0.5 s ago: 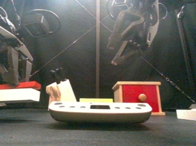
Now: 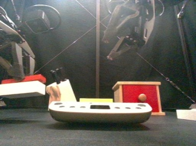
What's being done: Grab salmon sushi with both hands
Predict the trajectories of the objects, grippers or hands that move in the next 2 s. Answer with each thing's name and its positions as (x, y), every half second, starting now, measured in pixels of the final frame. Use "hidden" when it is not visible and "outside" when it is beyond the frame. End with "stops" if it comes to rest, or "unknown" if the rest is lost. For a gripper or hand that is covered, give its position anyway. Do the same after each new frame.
salmon sushi toy: (22, 86) (46, 62) (59, 48) (64, 42) (66, 40)
robot's left gripper: (25, 65) (41, 47) (51, 34) (52, 30) (53, 28)
robot's right gripper: (113, 41) (98, 31) (91, 28) (82, 28) (76, 32)

